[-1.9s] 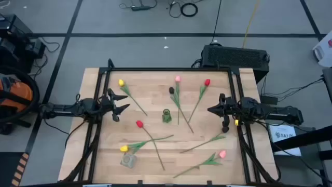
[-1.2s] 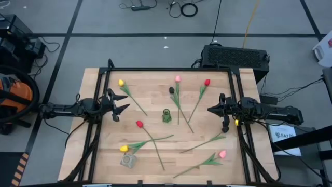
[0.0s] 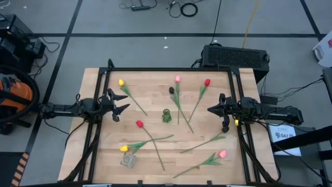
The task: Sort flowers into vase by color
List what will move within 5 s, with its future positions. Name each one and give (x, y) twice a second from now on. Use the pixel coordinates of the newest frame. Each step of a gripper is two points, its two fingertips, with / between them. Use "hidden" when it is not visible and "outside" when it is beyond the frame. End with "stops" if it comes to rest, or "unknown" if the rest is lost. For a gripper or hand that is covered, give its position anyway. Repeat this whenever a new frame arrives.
yellow tulip: (132, 98) (132, 98) (132, 98) (132, 98) (132, 98) (132, 98) (132, 98) (133, 97) (135, 92) (137, 87) (140, 74)
robot's left gripper: (128, 97)/(130, 105) (128, 97)/(130, 105) (127, 97)/(129, 105) (124, 92)/(124, 97) (128, 92)/(132, 95) (131, 92)/(137, 91) (126, 94)/(132, 92) (128, 98)/(134, 95) (128, 97)/(130, 96) (135, 86)/(135, 86) (141, 69)/(141, 69)

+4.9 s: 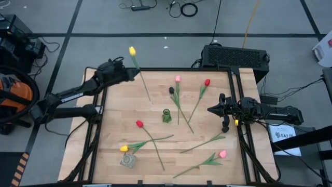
yellow tulip: (140, 74) (141, 74) (141, 78) (141, 79) (147, 86) (156, 95) (160, 99) (164, 103) (165, 104) (165, 103) (164, 102)
robot's left gripper: (140, 70)/(140, 70) (142, 73)/(142, 73) (142, 77)/(142, 77) (142, 77)/(142, 78) (149, 87)/(149, 87) (157, 95)/(157, 95) (162, 97)/(162, 98) (166, 104)/(166, 105) (166, 104)/(166, 106) (166, 102)/(166, 109) (156, 103)/(155, 110)

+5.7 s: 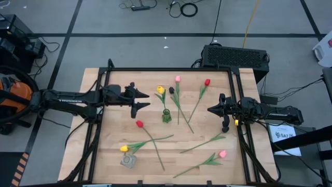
red tulip: (199, 100) (199, 100) (199, 100) (199, 100) (199, 100) (199, 100) (202, 96) (203, 90) (177, 97) (151, 105) (137, 107)
robot's left gripper: (149, 97)/(150, 104) (149, 98)/(150, 104) (146, 99)/(147, 106) (136, 97)/(136, 103) (135, 97)/(136, 103) (135, 97)/(136, 103) (135, 96)/(136, 103) (135, 97)/(135, 104) (140, 100)/(139, 108) (140, 104)/(137, 112) (139, 106)/(137, 114)
robot's right gripper: (207, 110)/(207, 110) (207, 108)/(207, 108) (203, 97)/(203, 97) (205, 96)/(205, 96) (199, 95)/(203, 96) (200, 97)/(203, 98) (199, 90)/(199, 90) (206, 82)/(206, 82) (174, 99)/(174, 99) (147, 107)/(147, 107) (131, 107)/(131, 107)

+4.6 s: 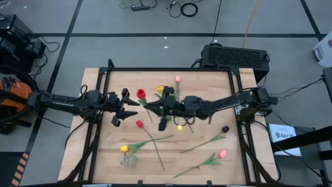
red tulip: (145, 106) (135, 107) (131, 107) (130, 105) (127, 110) (125, 126) (122, 142) (119, 149) (118, 149) stops
robot's left gripper: (140, 105)/(137, 113) (139, 106)/(137, 114) (137, 113)/(137, 113) (137, 114)/(137, 114) (133, 115)/(133, 115) (132, 132)/(132, 132) (129, 148)/(129, 148) (122, 158)/(122, 159) (122, 157)/(122, 157) (124, 155)/(122, 157) (124, 155)/(122, 157)
robot's right gripper: (143, 106)/(143, 106) (130, 107)/(130, 107) (130, 106)/(130, 106) (130, 107)/(131, 103) (151, 107)/(153, 103) (178, 127)/(179, 123) (186, 146)/(187, 142) (184, 141)/(184, 138) (184, 137)/(184, 134) (183, 131)/(183, 129) (181, 127)/(182, 124)

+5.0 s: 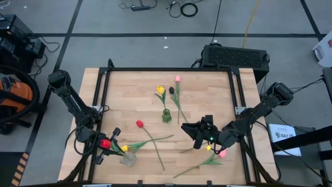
robot's left gripper: (124, 155)/(122, 157) (125, 155)/(123, 158) (127, 152)/(123, 160) (125, 149)/(120, 156) (119, 142)/(114, 149) (120, 138)/(116, 145) (123, 119)/(123, 126) (129, 106)/(131, 111) (134, 99)/(136, 104) stops
robot's right gripper: (181, 127)/(182, 124) (181, 125)/(182, 123) (181, 124)/(182, 123) (181, 124)/(182, 123) (180, 124)/(182, 122) (179, 118)/(181, 116) (180, 105)/(182, 103) (186, 91)/(189, 90) (185, 96)/(188, 95) (183, 106)/(185, 104) (180, 115)/(182, 113)

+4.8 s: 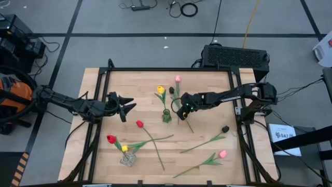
black tulip: (181, 110) (181, 110) (192, 94) (177, 108) (161, 123) (139, 135) (118, 148) (115, 149) (119, 149) stops
robot's left gripper: (134, 99)/(136, 104) (134, 99)/(136, 104) (134, 99)/(136, 104) (136, 103)/(137, 108) (136, 104)/(137, 110) (136, 103)/(137, 110) (136, 103)/(137, 110) (136, 103)/(137, 110) (136, 105)/(137, 111) stops
robot's right gripper: (180, 110)/(182, 108) (182, 116)/(183, 116) (194, 97)/(195, 97) (195, 103)/(195, 103) (159, 132)/(159, 132) (132, 144)/(132, 144) (119, 152)/(119, 152) (118, 154)/(118, 153) (118, 154)/(118, 151) (118, 156)/(118, 152) (118, 158)/(118, 153)

